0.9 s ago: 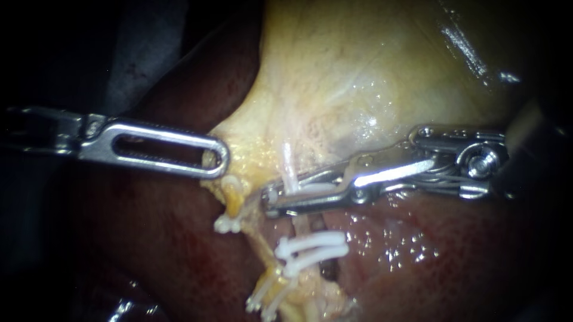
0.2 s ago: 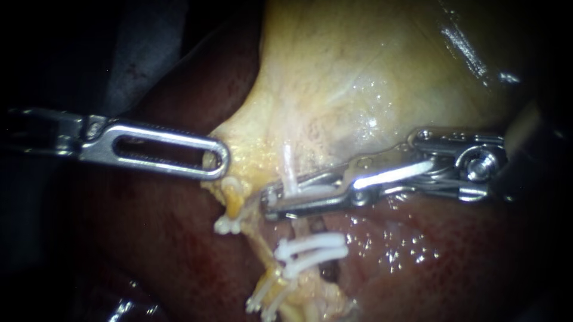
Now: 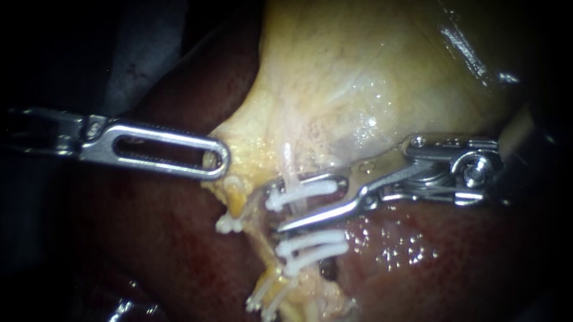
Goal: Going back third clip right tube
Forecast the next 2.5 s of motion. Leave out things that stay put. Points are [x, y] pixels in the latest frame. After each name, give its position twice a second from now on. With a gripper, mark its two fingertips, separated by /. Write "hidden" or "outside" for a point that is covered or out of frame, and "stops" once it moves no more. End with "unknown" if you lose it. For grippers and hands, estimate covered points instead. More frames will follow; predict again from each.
white surgical clip: [302, 193] [303, 193] [300, 192] [303, 194] [317, 196] [334, 196]
yellowish gallbladder: [367, 88] [367, 88] [367, 88] [368, 88] [376, 92] [385, 95]
left gripper: [229, 160]/[222, 164] [229, 160]/[222, 164] [229, 160]/[222, 164] [231, 164]/[223, 167] [253, 177]/[243, 184] [289, 190]/[274, 207]
right gripper: [268, 187]/[278, 230] [275, 180]/[285, 236] [299, 172]/[305, 224] [342, 141]/[355, 201] [367, 120]/[379, 184] [376, 129]/[389, 198]

